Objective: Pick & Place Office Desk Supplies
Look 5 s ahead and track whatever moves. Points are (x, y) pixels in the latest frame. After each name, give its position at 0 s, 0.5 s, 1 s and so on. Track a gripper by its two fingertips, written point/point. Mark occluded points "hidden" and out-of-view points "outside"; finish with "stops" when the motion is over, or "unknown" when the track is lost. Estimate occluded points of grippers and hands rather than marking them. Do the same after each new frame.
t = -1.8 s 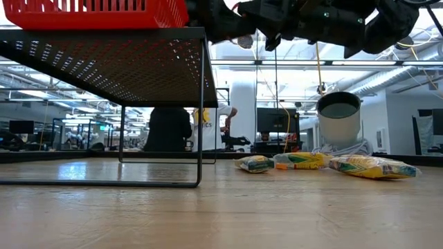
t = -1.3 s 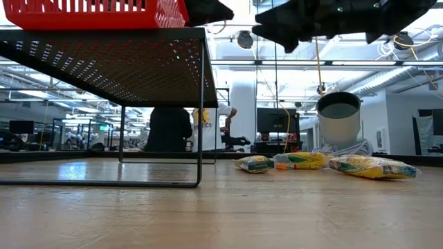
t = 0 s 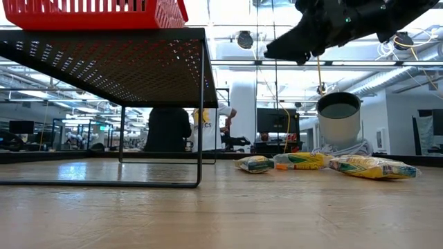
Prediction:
yellow and green wrapped sponge: (301, 160) (301, 160) (301, 160) (298, 154) (292, 139) (273, 91) (254, 45) (252, 40) hidden hidden hidden
robot's left gripper: (176, 20)/(175, 0) (170, 2)/outside (177, 21)/(177, 5) (178, 25)/(179, 10) (186, 32)/(189, 18) (210, 25)/(216, 6) (230, 32)/(239, 9) (249, 40)/(261, 19) (248, 40)/(251, 34) (217, 9)/(218, 4) outside
robot's right gripper: (269, 48)/(266, 55) (268, 100)/(268, 101) (279, 146)/(278, 144) (311, 153)/(307, 152) (316, 168)/(312, 166) (281, 100)/(280, 101) (257, 50)/(258, 50) (256, 53)/(256, 52) (257, 56)/(257, 55) (271, 39)/(274, 38) (288, 46)/(291, 46)

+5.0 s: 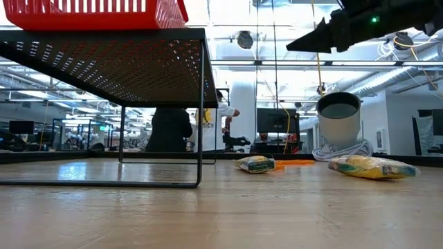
yellow wrapped sponge: (370, 163) (370, 163) (370, 163) (370, 163) (370, 163) (365, 162) (340, 161) (338, 161) (335, 161) (329, 161) (326, 160)
robot's left gripper: outside outside outside outside (151, 11)/outside (152, 16)/outside stops
robot's right gripper: (288, 46)/(291, 46) (289, 47)/(292, 47) (289, 47)/(292, 47) (294, 63)/(295, 66) (352, 114)/(344, 126) (406, 155)/(398, 165) (378, 169)/(375, 170) (394, 178)/(393, 178) (370, 169)/(368, 169) (346, 169)/(350, 166) (345, 171)/(349, 168)

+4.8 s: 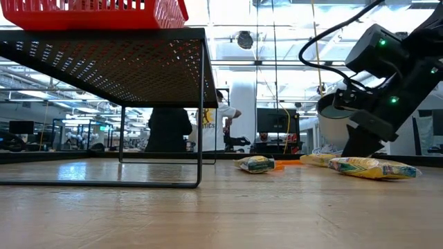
yellow wrapped sponge: (328, 161) (323, 158) (279, 89) (276, 46) (277, 44) (278, 43) (276, 44) (267, 43) hidden hidden hidden
robot's left gripper: (152, 17)/outside (154, 12)/outside outside (233, 9)/outside (261, 34)/(274, 15) (258, 41)/(270, 24) (261, 39)/(270, 24) (264, 27)/(265, 26) outside outside outside
robot's right gripper: (345, 172)/(349, 167) (338, 164)/(340, 162) (286, 99)/(287, 97) (279, 61)/(281, 59) (280, 61)/(282, 58) (280, 59)/(281, 56) (280, 57)/(281, 55) (280, 58)/(281, 56) (288, 69)/(292, 65) stops

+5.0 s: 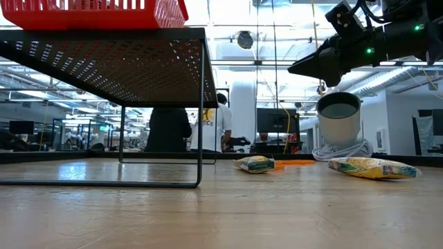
orange plastic ring: (302, 162) (302, 162) (302, 162) (302, 162) (302, 162) (298, 152) (291, 135) (284, 119) (285, 70) (286, 38) (290, 24)
robot's left gripper: outside outside outside (152, 14)/(155, 8) (134, 25)/(136, 17) (134, 32)/(137, 24) (134, 32)/(137, 24) (135, 27)/(137, 19) (147, 8)/outside outside (249, 16)/outside
robot's right gripper: (290, 69)/(293, 66) (289, 69)/(293, 65) (289, 68)/(293, 66) (288, 110)/(292, 111) (306, 139)/(312, 140) (306, 162)/(312, 161) (308, 163)/(309, 163) (284, 117)/(284, 117) (280, 60)/(280, 60) (284, 31)/(284, 31) (288, 13)/(288, 13)

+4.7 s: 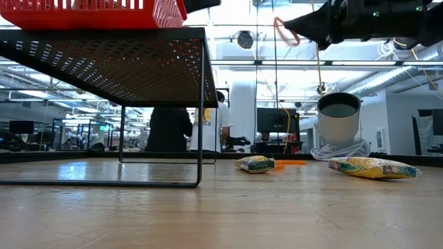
orange plastic ring: (287, 32) (292, 20) (291, 22) (291, 24) (270, 14) (241, 5) (208, 13) hidden hidden hidden hidden
robot's left gripper: outside (267, 24)/(281, 2) (280, 38)/(295, 19) (291, 26)/(294, 21) (287, 15)/(287, 14) (250, 1)/(250, 0) (209, 10)/(209, 10) (180, 26)/(180, 26) (179, 32)/(181, 21) (171, 31)/(173, 10) (160, 25)/outside
robot's right gripper: (286, 24)/(286, 24) (288, 13)/(288, 13) (288, 15)/(288, 15) (288, 16)/(288, 16) (288, 20)/(287, 21) (293, 19)/(290, 27) (297, 22)/(293, 32) stops

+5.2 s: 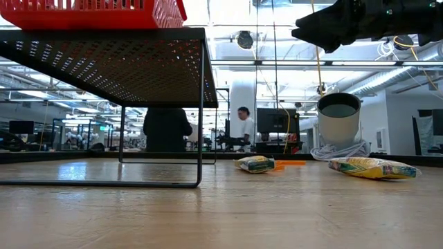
orange plastic ring: (275, 167) (275, 167) (275, 167) (275, 167) (276, 167) (276, 166) (281, 150) (280, 110) (279, 69) (282, 32) (294, 13)
robot's left gripper: (157, 41)/(158, 16) (154, 51)/(160, 28) (151, 12)/outside (148, 34)/(152, 17) (149, 37)/(154, 22) (149, 37)/(155, 23) (149, 37)/(155, 21) (154, 42)/(161, 26) (193, 24)/(196, 0) (233, 22)/outside (279, 24)/(287, 0)
robot's right gripper: (297, 23)/(293, 32) (297, 23)/(293, 32) (293, 32)/(291, 40) (275, 103)/(275, 106) (276, 167)/(275, 164) (279, 173)/(278, 173) (276, 147)/(276, 147) (273, 82)/(273, 82) (272, 47)/(272, 47) (272, 32)/(272, 32) (278, 4)/(278, 4)

